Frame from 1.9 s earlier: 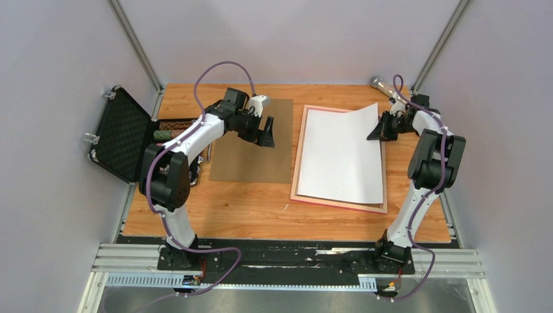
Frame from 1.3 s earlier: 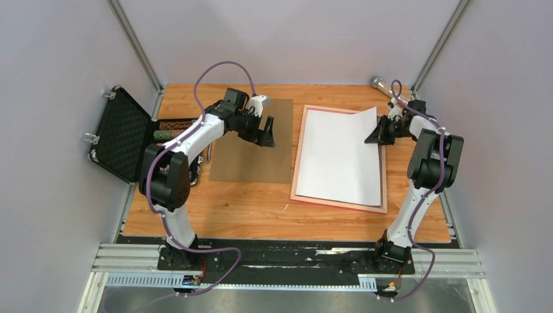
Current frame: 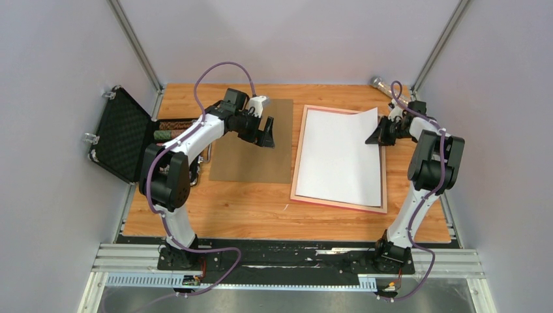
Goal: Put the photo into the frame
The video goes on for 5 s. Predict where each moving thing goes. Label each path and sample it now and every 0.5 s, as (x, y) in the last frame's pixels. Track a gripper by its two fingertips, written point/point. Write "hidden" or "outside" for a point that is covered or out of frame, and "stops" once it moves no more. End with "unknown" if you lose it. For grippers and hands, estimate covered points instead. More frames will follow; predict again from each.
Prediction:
robot's left gripper: (259, 140)/(275, 146) (259, 141)/(275, 147) (259, 141)/(275, 147) (259, 141)/(275, 147) (259, 141)/(275, 147) (259, 141)/(275, 147) (259, 141)/(275, 147) (258, 142)/(274, 148) (258, 144)/(274, 150) (257, 144)/(273, 150) (242, 135)/(261, 144)
robot's right gripper: (367, 142)/(367, 142) (368, 141)/(368, 142) (367, 141)/(368, 142) (367, 139)/(368, 140) (365, 138)/(372, 142) (367, 139)/(376, 143) (370, 141)/(381, 144) (372, 144)/(383, 147) (362, 158)/(372, 159) (362, 159)/(372, 160) (358, 144)/(370, 144)

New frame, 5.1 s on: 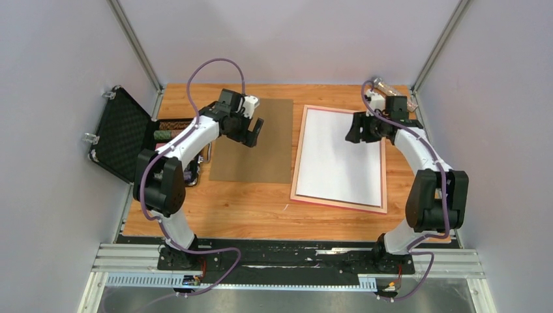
robot's left gripper: (235, 135)/(255, 144) (216, 136)/(236, 143) (217, 138)/(237, 144) (218, 138)/(238, 144) (215, 138)/(235, 144) (216, 133)/(236, 138) (215, 135)/(234, 138) (218, 137)/(236, 138) (219, 138)/(237, 140) stops
robot's right gripper: (346, 138)/(357, 137) (296, 131)/(306, 127) (285, 139)/(295, 137) (283, 152)/(293, 150) (287, 155)/(297, 152) (288, 153)/(299, 151) stops

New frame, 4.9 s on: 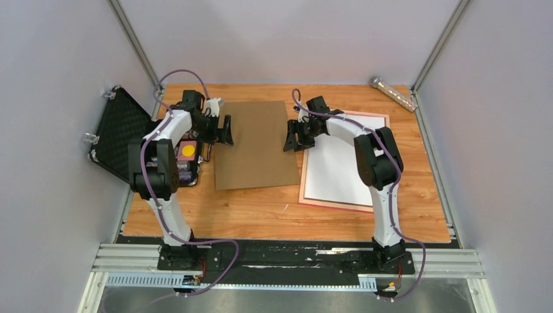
brown backing board: (255, 144) (254, 139) (253, 132) (252, 131) (252, 132) (253, 132) (254, 131) (245, 131) (238, 131) (249, 136) (242, 133)
robot's left gripper: (217, 143)/(234, 144) (218, 133)/(235, 135) (223, 113)/(239, 116) (228, 108)/(243, 110) (241, 133)/(253, 132) (236, 130)/(247, 129) (238, 127)/(238, 127) (231, 126)/(231, 126) (226, 125)/(226, 125) (239, 128)/(239, 128) (233, 127)/(233, 127)
robot's right gripper: (284, 151)/(294, 151) (284, 151)/(294, 151) (281, 154)/(288, 155) (279, 160)/(284, 162) (279, 161)/(283, 163) (279, 161)/(283, 163) (279, 161)/(284, 163) (288, 144)/(294, 146) (285, 131)/(292, 133) (271, 113)/(277, 115) (271, 116)/(277, 119)

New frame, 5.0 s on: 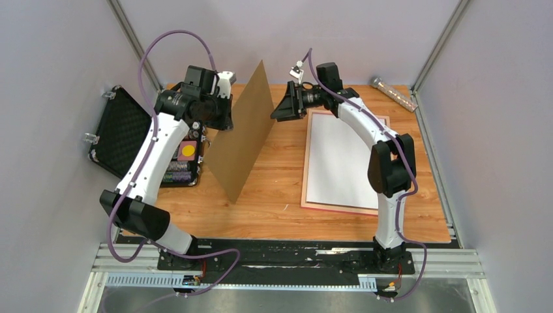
brown backing board: (241, 132) (245, 134) (250, 136) (255, 141) (263, 147) (273, 152) (281, 151) (299, 143) (319, 139) (354, 142) (383, 146)
robot's left gripper: (233, 127)/(233, 127) (235, 126)/(250, 130) (241, 131)/(259, 137) (247, 134)/(264, 142) (242, 132)/(260, 141) (231, 128)/(253, 137) (230, 127)/(252, 135) (232, 128)/(251, 135) (242, 127)/(259, 133) (255, 132)/(272, 137) (285, 137)/(299, 141)
robot's right gripper: (271, 116)/(277, 119) (266, 115)/(272, 119) (260, 116)/(267, 120) (262, 117)/(268, 122) (267, 123)/(275, 128) (281, 133)/(291, 137) (303, 139)/(304, 140) (322, 132)/(322, 132) (347, 127)/(347, 128) (384, 134)/(384, 134) (415, 147)/(415, 147)

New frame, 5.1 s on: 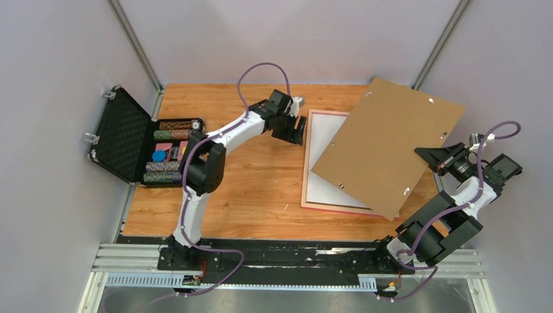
white photo sheet: (349, 161) (349, 161) (349, 161) (346, 162) (325, 165) (316, 165) (309, 165) (302, 165) stops
pink wooden picture frame: (349, 162) (349, 162) (349, 162) (346, 162) (325, 165) (316, 166) (309, 166) (302, 166) stops
brown backing board: (387, 146) (395, 151) (392, 153) (389, 157) (381, 157) (362, 154) (341, 151) (320, 148) (314, 150) (307, 156) (305, 156)
robot's left gripper: (289, 140)/(303, 144) (303, 153)/(313, 156) (305, 156)/(311, 157) (303, 155)/(307, 156) (282, 154)/(285, 154) (266, 155)/(268, 155) (259, 158)/(262, 157) (255, 160)/(264, 158) (248, 155)/(265, 150) (232, 139)/(252, 133) (233, 138)/(252, 133)
robot's right gripper: (416, 148)/(416, 148) (423, 153)/(423, 153) (421, 155)/(421, 155) (419, 159)/(419, 160) (411, 156)/(411, 157) (381, 141)/(381, 141) (360, 135)/(360, 135) (347, 133)/(347, 134) (340, 134)/(340, 135) (332, 140)/(332, 140) (330, 141)/(330, 141)

